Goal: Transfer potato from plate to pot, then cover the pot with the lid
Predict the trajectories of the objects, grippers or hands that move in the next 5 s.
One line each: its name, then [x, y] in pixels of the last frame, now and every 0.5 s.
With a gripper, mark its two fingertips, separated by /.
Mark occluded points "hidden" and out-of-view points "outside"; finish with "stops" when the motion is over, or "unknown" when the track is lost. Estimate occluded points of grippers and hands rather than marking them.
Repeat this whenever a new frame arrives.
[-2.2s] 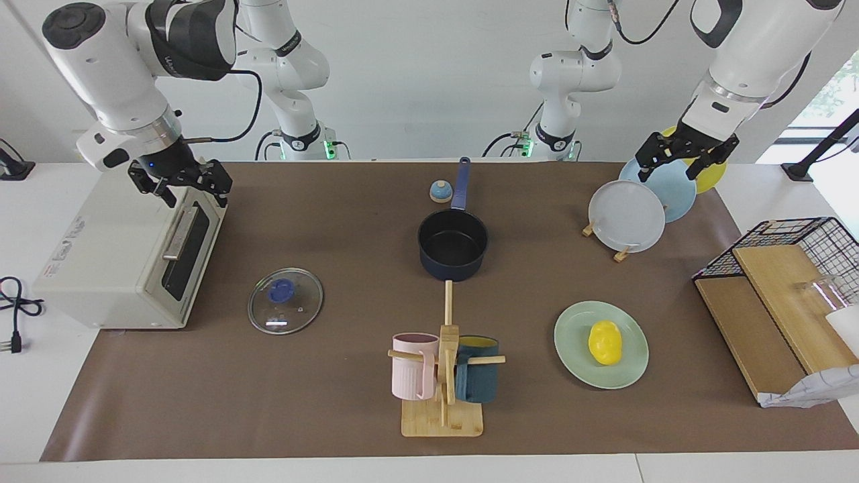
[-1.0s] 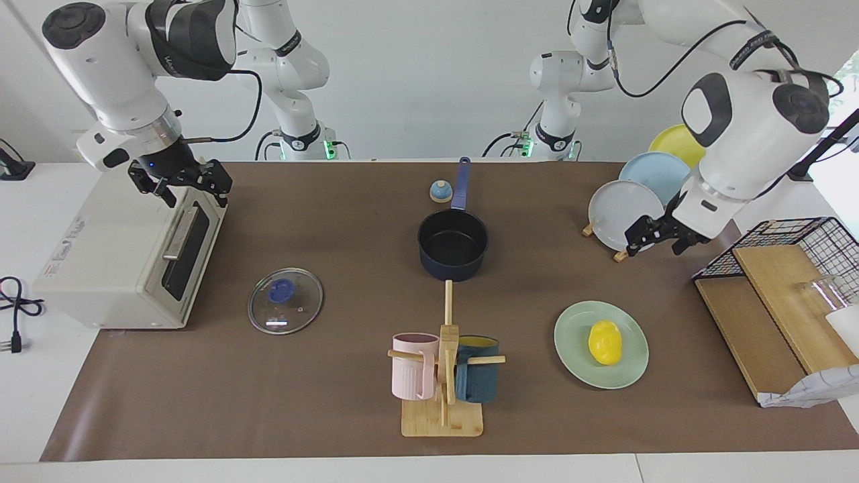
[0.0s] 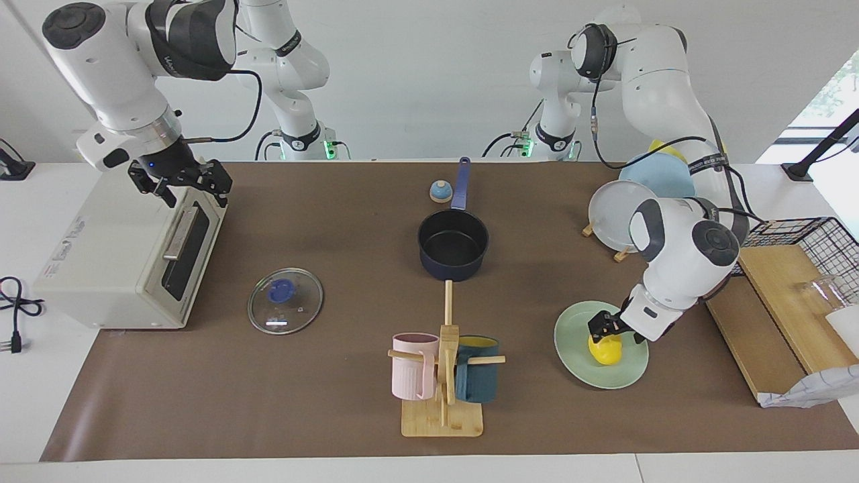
yellow potato: [605, 345] [604, 345] [603, 345] [595, 308] [546, 226] [479, 226] [458, 237] [455, 239] stops
robot's left gripper: [598, 339]/[637, 339] [587, 338]/[625, 338] [589, 339]/[614, 339] [600, 313]/[625, 313] [517, 211]/[542, 210] [461, 219]/[483, 219] [446, 238]/[468, 237] [443, 239]/[465, 239] [437, 235]/[458, 236] [437, 238]/[458, 238] [437, 239]/[465, 240]
robot's right gripper: [175, 204]/[222, 204] [175, 204]/[222, 204] [175, 204]/[222, 204] [175, 204]/[222, 204] [175, 204]/[223, 204] [191, 225]/[238, 220] [240, 288]/[283, 278] [264, 304]/[304, 293] [263, 304]/[301, 293] [266, 303]/[300, 293] [270, 303]/[297, 294]

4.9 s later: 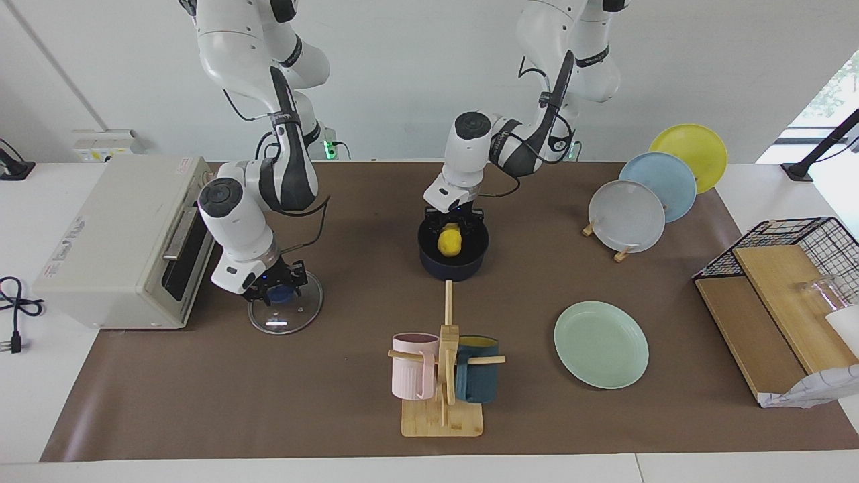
glass lid with blue knob: [286, 301] [301, 291] [316, 280] [375, 252] [446, 233] [452, 237] stops
robot's left gripper: [437, 239]/[459, 239] [468, 237]/[505, 236] [602, 204]/[644, 202] [651, 187]/[696, 185] [646, 159]/[692, 158] stops
robot's right gripper: [269, 303]/[298, 294] [271, 302]/[297, 294] [279, 295]/[305, 285] [363, 250]/[391, 244] [436, 229]/[462, 226] [442, 237]/[468, 233] stops

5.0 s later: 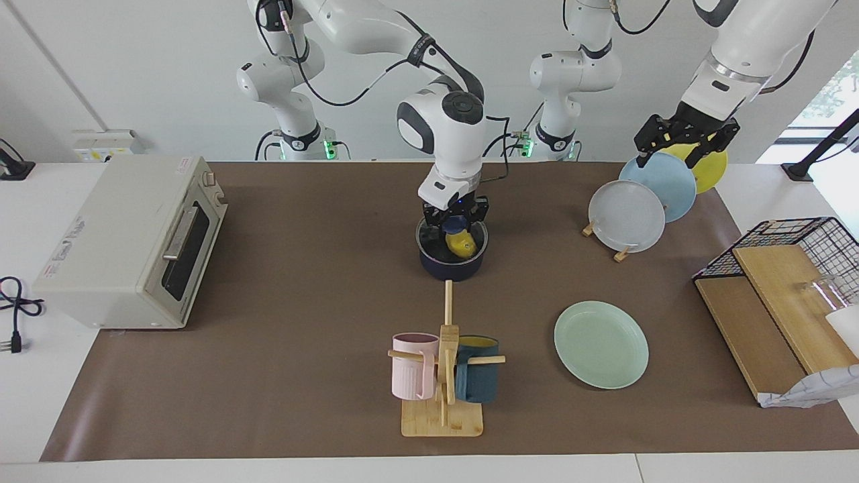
robot's right gripper: [441, 234]/[466, 231] [441, 233]/[467, 231] [434, 233]/[471, 230] [391, 232]/[433, 230] [262, 227]/[312, 221] [228, 203]/[278, 199] [216, 208]/[265, 204] [213, 207]/[262, 204] [210, 201]/[258, 198] stops

